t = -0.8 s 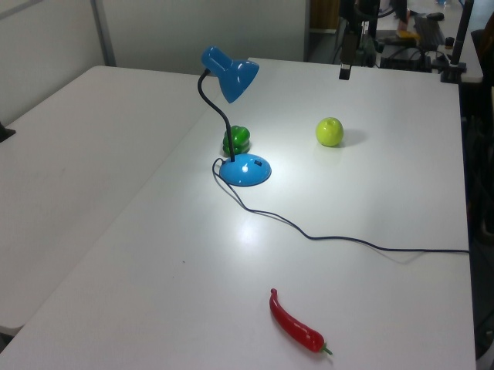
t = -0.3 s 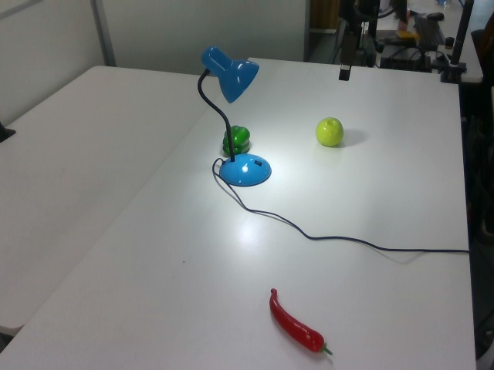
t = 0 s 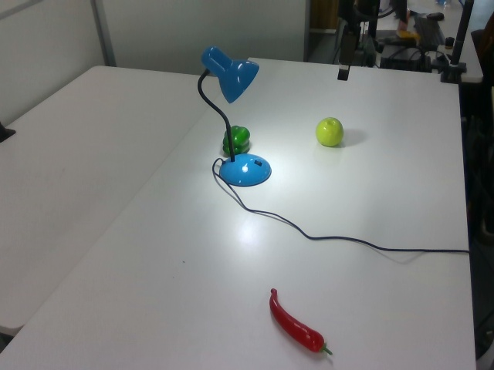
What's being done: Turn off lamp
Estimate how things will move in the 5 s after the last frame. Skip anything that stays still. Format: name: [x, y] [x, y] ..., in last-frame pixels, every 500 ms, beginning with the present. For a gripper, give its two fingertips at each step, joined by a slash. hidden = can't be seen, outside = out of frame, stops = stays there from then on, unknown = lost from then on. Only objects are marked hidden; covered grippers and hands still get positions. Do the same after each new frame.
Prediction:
gripper: [346, 65]/[342, 79] [342, 76]/[342, 79] [341, 81]/[341, 81] [324, 95]/[324, 95] [308, 107]/[308, 108] [292, 122]/[292, 122] [283, 138]/[282, 138] [277, 148]/[277, 148] [273, 153]/[273, 153] [266, 156]/[266, 156] [263, 159]/[263, 159]

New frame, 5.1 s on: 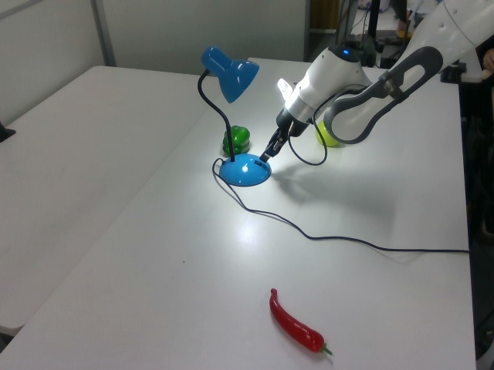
gripper: [263, 160]/[263, 160] [259, 162]/[259, 162] [259, 162]/[259, 162] [260, 163]/[260, 163] [271, 163]/[271, 163] [305, 145]/[303, 150] [345, 94]/[338, 109] [358, 51]/[348, 62] [350, 50]/[344, 62] [339, 52]/[338, 64] unknown

